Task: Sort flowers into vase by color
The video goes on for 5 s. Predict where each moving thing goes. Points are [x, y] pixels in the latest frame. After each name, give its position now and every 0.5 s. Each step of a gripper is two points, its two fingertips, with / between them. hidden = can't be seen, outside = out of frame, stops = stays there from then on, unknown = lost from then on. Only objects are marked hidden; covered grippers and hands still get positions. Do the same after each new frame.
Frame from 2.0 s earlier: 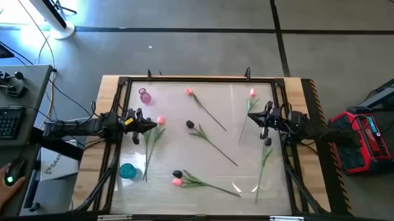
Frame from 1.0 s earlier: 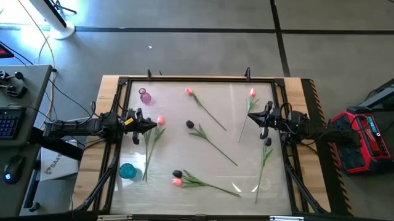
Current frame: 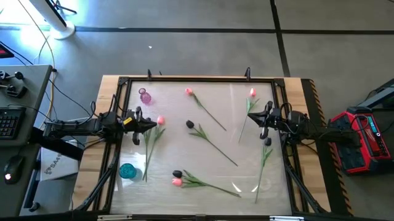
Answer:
pink tulip: [203, 107] [203, 107] [203, 107] [203, 107] [203, 107] [203, 107] [203, 107] [202, 106] [195, 102] [185, 99] [178, 98]
robot's left gripper: [157, 124]/[157, 124] [156, 124]/[156, 124] [155, 119]/[155, 119] [152, 106]/[152, 107] [152, 103]/[153, 104] [150, 99]/[151, 100] [150, 99]/[151, 100] [150, 100]/[151, 101] [149, 97]/[150, 98] [149, 97]/[151, 99] [152, 100]/[154, 103]
robot's right gripper: [248, 114]/[248, 114] [249, 110]/[249, 110] [251, 104]/[251, 104] [240, 97]/[240, 97] [215, 92]/[218, 90] [203, 103]/[206, 100] [204, 111]/[207, 108] [207, 110]/[207, 110] [204, 109]/[204, 109] [187, 104]/[187, 104] [184, 101]/[184, 101]

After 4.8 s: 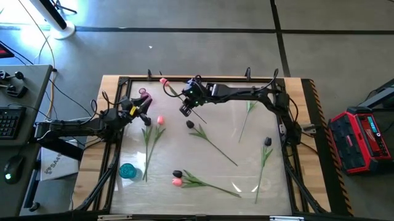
pink tulip: [180, 98] [176, 98] [172, 96] [168, 88] [167, 92] [166, 91] [156, 77] [153, 71] [151, 73] stops
robot's left gripper: [149, 97]/[152, 100] [153, 104]/[156, 107] [154, 107]/[156, 109] [155, 106]/[157, 109] [158, 108]/[159, 111] [158, 113]/[159, 117] [156, 107]/[157, 111] [146, 89]/[149, 93] [145, 80]/[149, 86] [152, 74]/[157, 82] [154, 77]/[155, 79]
robot's right gripper: [184, 103]/[184, 103] [180, 102]/[180, 102] [173, 100]/[173, 100] [168, 96]/[168, 96] [166, 103]/[166, 103] [168, 98]/[168, 98] [156, 84]/[156, 84] [156, 78]/[156, 78] [154, 82]/[154, 82] stops

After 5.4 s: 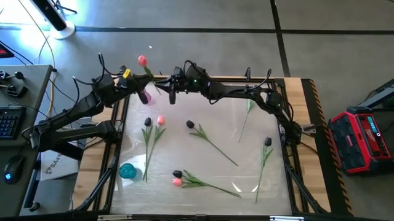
pink tulip: [148, 72] [141, 66] [134, 63] [134, 67] [134, 71] stops
robot's left gripper: [152, 75]/[152, 75] [143, 68]/[143, 68] [136, 67]/[136, 67] [136, 72]/[137, 72] [134, 76]/[139, 78] [127, 78]/[133, 81] [132, 82]/[136, 86] [147, 84]/[149, 89] [165, 89]/[166, 95] [173, 95]/[175, 101] [173, 93]/[176, 99]
robot's right gripper: [156, 85]/[156, 84] [158, 100]/[159, 96] [158, 100]/[160, 97] [160, 103]/[161, 100] [166, 116]/[166, 112] [192, 112]/[193, 107] [215, 96]/[218, 91] [239, 102]/[243, 98] [244, 122]/[248, 120] [248, 137]/[253, 136] [257, 151]/[262, 151]

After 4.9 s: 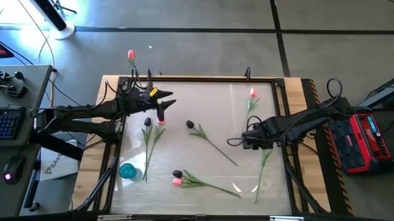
black tulip: [263, 165] [263, 165] [263, 165] [262, 164] [253, 158] [238, 136] [219, 117] [208, 106] [196, 112] [195, 113] [190, 111]
robot's left gripper: [173, 93]/[176, 100] [176, 95]/[179, 101] [178, 97]/[180, 103] [177, 98]/[180, 104] [177, 97]/[180, 104] [177, 100]/[180, 106] [178, 106]/[180, 113] [181, 108]/[182, 115] [189, 108]/[190, 116] [197, 111]/[197, 119] [197, 115]/[197, 116]
robot's right gripper: [256, 149]/[261, 148] [261, 157]/[266, 157] [263, 162]/[269, 162] [263, 163]/[265, 163] [255, 157]/[255, 157] [237, 136]/[237, 136] [218, 119]/[218, 119] [207, 111]/[207, 111] [195, 117]/[195, 117] stops

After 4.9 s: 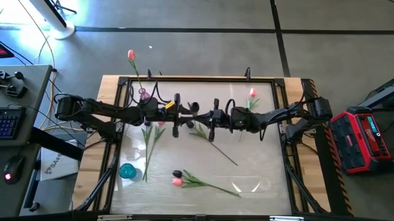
black tulip: [195, 114] [173, 99] [152, 83] [139, 73] [137, 69] [135, 68] [143, 76] stops
robot's left gripper: [197, 114]/[197, 117] [191, 108]/[191, 108] [159, 84]/[159, 84] [136, 70]/[136, 70] [135, 67]/[135, 67] [138, 71]/[139, 72] [142, 76]/[145, 77] [140, 79]/[146, 81] [137, 80]/[144, 83] [140, 92]/[145, 95] [142, 97]/[146, 101]
robot's right gripper: [194, 118]/[194, 118] [195, 119]/[196, 115] [199, 119]/[203, 112] [199, 120]/[203, 113] [200, 121]/[204, 113] [203, 118]/[207, 111] [203, 120]/[207, 114] [203, 121]/[207, 114] [201, 126]/[204, 119] [198, 135]/[200, 128] [204, 131]/[207, 124]

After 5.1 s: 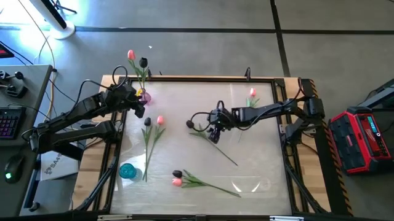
robot's left gripper: [142, 98]/[146, 101] [146, 101]/[150, 105] [155, 111]/[158, 116] [163, 122]/[165, 128] [168, 119]/[170, 125] [168, 119]/[170, 124] [168, 121]/[171, 126] [167, 121]/[170, 126] [167, 121]/[170, 127] [167, 121]/[170, 127] [170, 120]/[173, 125]
robot's right gripper: [208, 131]/[211, 124] [231, 127]/[235, 121] [245, 130]/[250, 124] [255, 132]/[258, 127] [260, 125]/[264, 122] [257, 119]/[261, 116] [248, 106]/[253, 106] [249, 101]/[254, 101] [251, 103]/[255, 102] [252, 103]/[252, 103] [229, 97]/[229, 97]

